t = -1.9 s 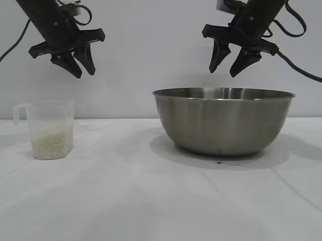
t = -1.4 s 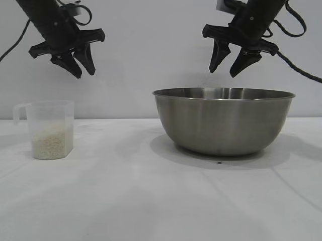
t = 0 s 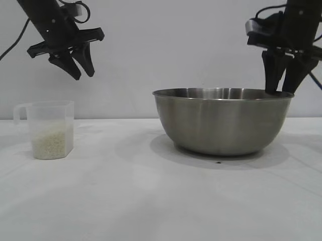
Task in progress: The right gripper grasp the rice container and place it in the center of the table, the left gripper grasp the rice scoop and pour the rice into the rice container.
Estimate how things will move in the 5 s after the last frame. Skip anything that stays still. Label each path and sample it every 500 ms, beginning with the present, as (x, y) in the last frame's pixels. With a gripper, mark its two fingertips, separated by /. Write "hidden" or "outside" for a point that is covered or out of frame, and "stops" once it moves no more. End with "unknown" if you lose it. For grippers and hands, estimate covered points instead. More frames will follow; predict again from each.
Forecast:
stainless steel bowl: (223, 119) (220, 120) (184, 129) stops
left gripper: (78, 79)/(92, 76) (77, 79)/(91, 76) (77, 79)/(91, 76) (77, 77)/(91, 73) (78, 67)/(91, 64) (74, 57)/(87, 54) (51, 53)/(67, 53) (28, 54)/(44, 57) (5, 73)/(21, 72) outside outside
right gripper: (270, 94)/(286, 96) (267, 114)/(274, 115) (234, 124)/(242, 125) (227, 93)/(247, 94) (242, 51)/(265, 52) outside outside outside outside outside outside

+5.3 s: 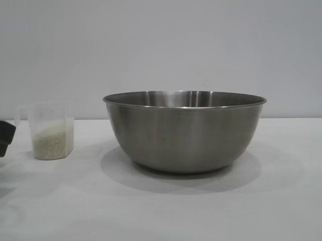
clear plastic measuring cup: (50, 129) (50, 129) (53, 126) (57, 123) (105, 55) (134, 58) (143, 56) (150, 52) (157, 49) (165, 48) (165, 45)
white rice: (51, 145) (51, 144) (53, 139) (55, 134) (103, 67) (127, 69) (141, 67) (153, 67) (166, 79) (176, 85) hidden
left gripper: (3, 137)/(10, 132) (25, 132)/(34, 131) (33, 119)/(43, 118) (42, 106)/(53, 104) (92, 38)/(99, 37) (138, 32)/(144, 26) (159, 31)/(163, 24) (174, 30)/(178, 24) (185, 33)/(190, 27) (193, 30)/(198, 24) (183, 25)/(188, 20)

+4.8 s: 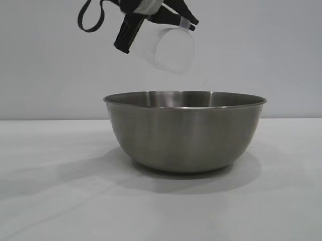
clear plastic measuring cup: (167, 47) (160, 40) (124, 70) (88, 101) (75, 116) (76, 122) (76, 126) stops
left gripper: (194, 29)/(198, 23) (160, 19)/(165, 15) (120, 55)/(125, 51) (79, 91)/(85, 86) (62, 110)/(67, 105) (57, 120)/(61, 116) (37, 124)/(45, 122) (18, 90)/(25, 87) (0, 33)/(8, 31) outside outside

